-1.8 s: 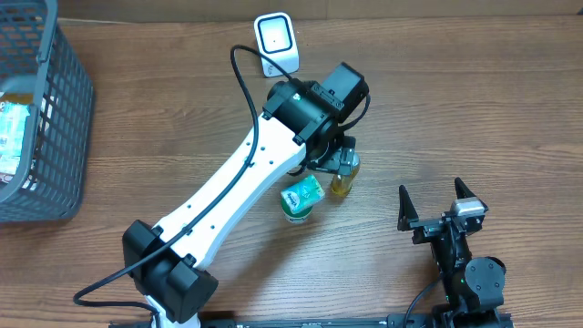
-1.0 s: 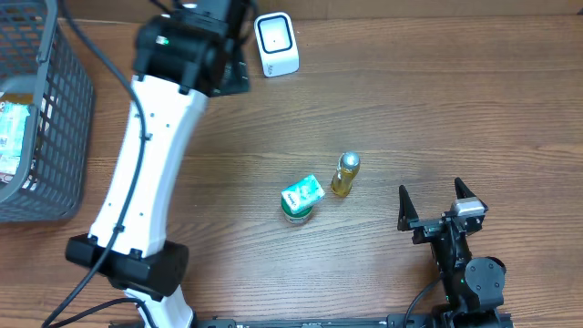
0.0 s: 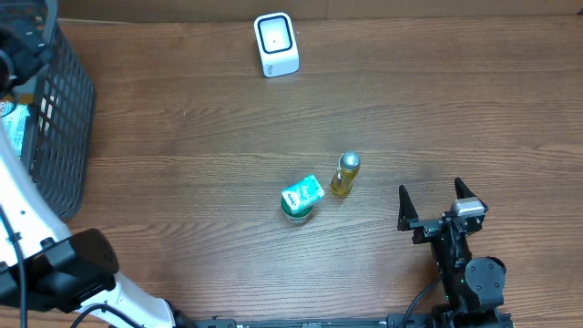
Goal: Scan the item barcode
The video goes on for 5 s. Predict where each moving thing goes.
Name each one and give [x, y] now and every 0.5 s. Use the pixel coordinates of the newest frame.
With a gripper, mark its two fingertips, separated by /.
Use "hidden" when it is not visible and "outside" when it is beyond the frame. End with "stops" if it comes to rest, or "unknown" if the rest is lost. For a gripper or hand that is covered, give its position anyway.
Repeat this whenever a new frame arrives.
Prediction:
robot's left gripper: outside/[41, 48] outside [3, 144]/[36, 106] [9, 148]/[44, 113] [13, 150]/[44, 118] outside/[10, 93] outside/[11, 94] outside/[22, 102] outside/[28, 108] outside/[26, 106] outside/[26, 116]

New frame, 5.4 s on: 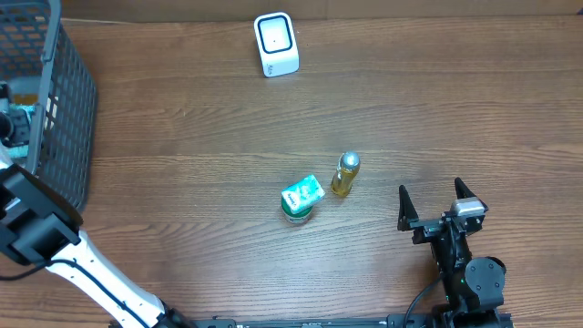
brown and cream snack pouch: [16, 135] [16, 135] [16, 135] [16, 135] [16, 135] [16, 136] [16, 136] [12, 122] [2, 90] [74, 75] [197, 124]
long light teal packet: [17, 131] [17, 131] [17, 131] [17, 131] [18, 133] [18, 134] [18, 133] [18, 130] hidden [77, 69] [187, 112]
robot's left gripper: outside/[41, 135] outside/[45, 139] outside/[44, 132] outside/[35, 130] outside/[33, 132] outside/[41, 140] [14, 145]/[33, 142] [25, 127]/[40, 122] outside [61, 77]/[78, 71] [199, 125]/[212, 125]

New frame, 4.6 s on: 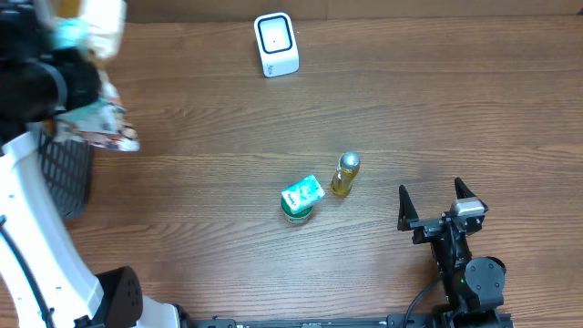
brown and cream snack pouch: [93, 73] [223, 137] [226, 177] [205, 191] [191, 190] stops
long light teal packet: [77, 69] [215, 122] [227, 168] [211, 180] [201, 185] [208, 179] [229, 193] stops
robot's left gripper: [93, 83]/[109, 78] [219, 138]/[231, 139] [235, 184]/[246, 184] [193, 188]/[210, 188] [189, 189]/[204, 188] [201, 180]/[211, 180] [221, 195]/[231, 194] [214, 196]/[237, 195] [231, 147]/[257, 151] [278, 172]/[303, 194] [280, 179]/[308, 208]

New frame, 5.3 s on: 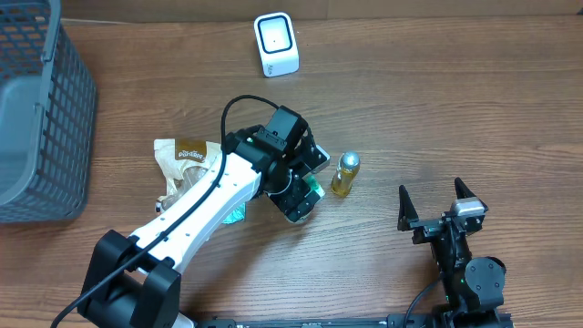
small teal tissue pack: [302, 193] [302, 193] [294, 170] [278, 187] [261, 204] stops
robot's left gripper: [284, 183]/[309, 210] [288, 194]/[301, 208] [277, 173]/[293, 184] [248, 192]/[269, 196] [240, 198]/[276, 201] [191, 122]/[236, 115] [147, 122]/[195, 107] stops

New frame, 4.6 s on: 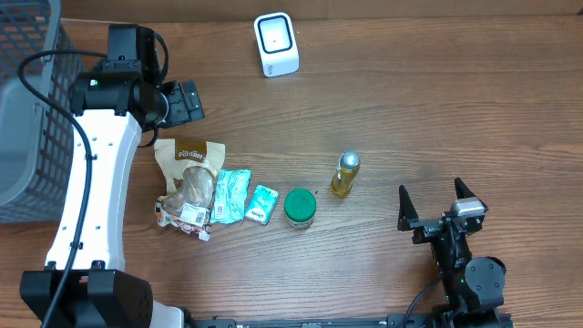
robot's right gripper: [404, 188]/[453, 180] [401, 189]/[449, 179] [397, 192]/[437, 185] [439, 181]/[489, 174] [419, 159]/[470, 168] [412, 168]/[444, 175] [365, 175]/[400, 182] [290, 208]/[338, 210] [268, 199]/[315, 203] [283, 198]/[327, 208] [282, 201]/[326, 211]

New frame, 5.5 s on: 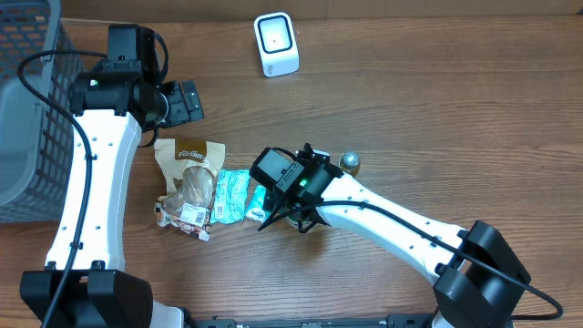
robot's right gripper: [280, 200]/[323, 210] [280, 199]/[322, 209] [290, 204]/[318, 210] [289, 213]/[327, 204] [290, 220]/[334, 218] [282, 216]/[325, 218] [289, 215]/[320, 217] [295, 213]/[318, 207] [286, 216]/[326, 199] [286, 203]/[320, 206] [287, 206]/[316, 203]

